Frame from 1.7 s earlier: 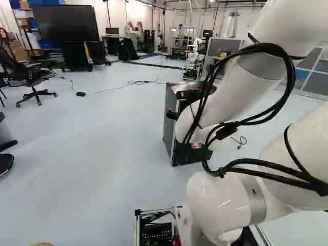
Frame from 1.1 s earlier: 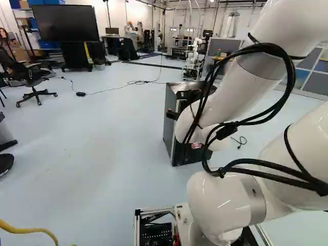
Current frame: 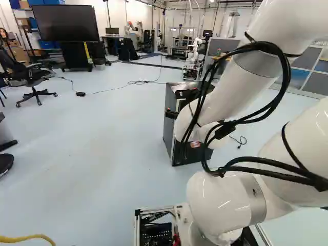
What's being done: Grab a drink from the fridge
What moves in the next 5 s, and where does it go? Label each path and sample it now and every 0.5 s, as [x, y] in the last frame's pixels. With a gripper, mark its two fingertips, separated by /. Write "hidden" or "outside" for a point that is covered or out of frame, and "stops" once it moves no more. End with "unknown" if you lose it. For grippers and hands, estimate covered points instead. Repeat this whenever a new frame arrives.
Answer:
robot's right gripper: [168, 110]/[191, 109] [165, 108]/[187, 107] [163, 107]/[185, 106] [162, 107]/[184, 106] [165, 102]/[187, 104] [170, 102]/[191, 106] [174, 103]/[196, 108] [178, 106]/[199, 111] [180, 105]/[201, 111] [181, 102]/[201, 109] [179, 100]/[198, 107]

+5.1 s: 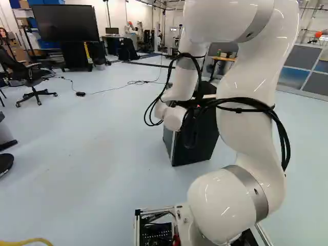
robot's right gripper: [178, 100]/[197, 106] [177, 101]/[195, 107] [176, 102]/[194, 108] [178, 102]/[195, 109] [180, 103]/[197, 111] [180, 103]/[197, 110] [178, 102]/[194, 109] [178, 102]/[195, 110] [180, 103]/[196, 111] [181, 105]/[197, 114] [179, 108]/[197, 116]

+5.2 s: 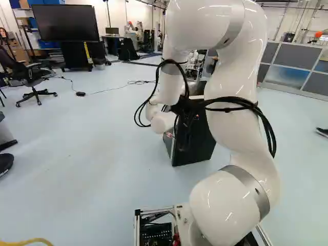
black mini fridge door: [199, 130] [199, 130] [199, 130] [199, 130] [199, 130] [199, 130] [201, 133] [204, 136] [206, 139] [206, 140] [209, 141]
robot's right gripper: [179, 108]/[197, 116] [177, 106]/[194, 115] [175, 105]/[192, 113] [175, 104]/[192, 112] [177, 103]/[192, 112] [178, 103]/[194, 112] [180, 103]/[195, 113] [184, 106]/[198, 117] [185, 112]/[201, 123] [191, 117]/[208, 130] [202, 122]/[219, 136]

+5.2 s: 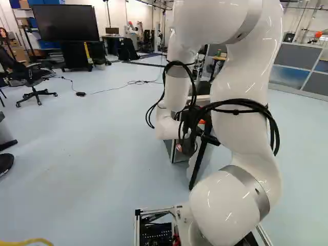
black mini fridge door: [211, 142] [218, 145] [227, 146] [231, 146] [234, 145] [237, 145] [240, 144] [244, 143] [246, 142] stops
robot's right gripper: [206, 123]/[224, 138] [221, 127]/[238, 145] [233, 128]/[247, 148] [239, 133]/[254, 154] [243, 135]/[258, 157] [251, 134]/[263, 156] [260, 133]/[268, 154] [269, 131]/[273, 152] [278, 129]/[279, 150] [275, 125]/[280, 145] [260, 116]/[272, 135]

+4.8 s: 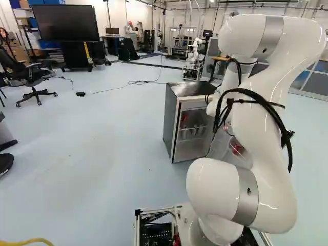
robot's right gripper: [266, 119]/[276, 139] [249, 114]/[265, 130] [236, 113]/[254, 125] [222, 115]/[241, 125] [211, 117]/[230, 123] [203, 119]/[221, 124] [197, 122]/[215, 126] [194, 124]/[211, 126] [195, 122]/[211, 123] [194, 119]/[209, 119] [191, 118]/[205, 116]

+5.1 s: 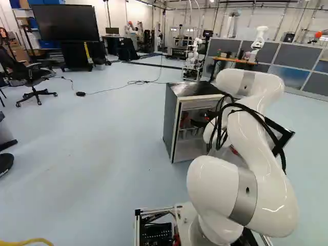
robot's right gripper: [190, 118]/[204, 117] [185, 120]/[198, 117] [184, 122]/[196, 118] [183, 125]/[195, 122] [182, 128]/[194, 124] [181, 128]/[193, 124] [180, 128]/[192, 124] [180, 127]/[191, 123] [179, 126]/[190, 121] [177, 125]/[188, 120] [177, 124]/[188, 119]

